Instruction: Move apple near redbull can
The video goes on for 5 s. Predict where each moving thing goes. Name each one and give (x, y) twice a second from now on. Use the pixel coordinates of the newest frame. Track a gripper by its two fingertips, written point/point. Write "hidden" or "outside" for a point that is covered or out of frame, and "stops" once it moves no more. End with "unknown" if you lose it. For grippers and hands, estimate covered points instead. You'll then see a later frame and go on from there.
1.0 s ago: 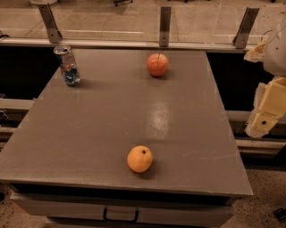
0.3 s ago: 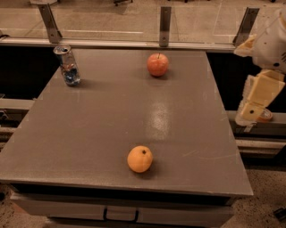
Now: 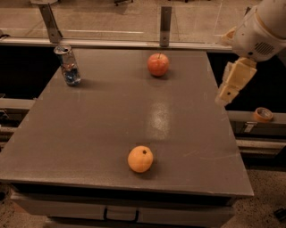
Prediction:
red apple: (158, 65) (158, 65) (158, 65) (158, 65) (158, 65) (156, 63) (156, 55) (153, 57) (147, 60) (125, 64) (108, 66)
robot gripper with yellow fingers: (220, 102)/(217, 42) (190, 86)/(198, 38) (166, 80)/(183, 43) (154, 79)/(168, 49) (147, 79)/(158, 56) (148, 72)/(153, 58) (149, 64)/(152, 49) (145, 66)/(149, 51) (140, 69)/(143, 54) (119, 75)/(121, 58) (102, 77)/(104, 60)

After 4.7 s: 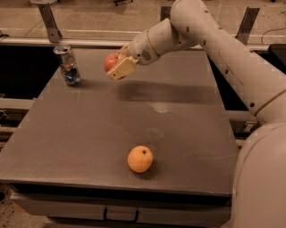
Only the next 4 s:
red apple: (116, 65) (104, 67) (96, 69) (91, 71) (90, 73) (91, 75) stops
robot gripper with yellow fingers: (110, 76)/(112, 59) (98, 78)/(100, 61) (90, 80)/(93, 63) (84, 82)/(88, 65) (82, 83)/(87, 67) (82, 86)/(90, 65) (82, 91)/(97, 60) (101, 82)/(117, 47) (132, 63)/(151, 24)

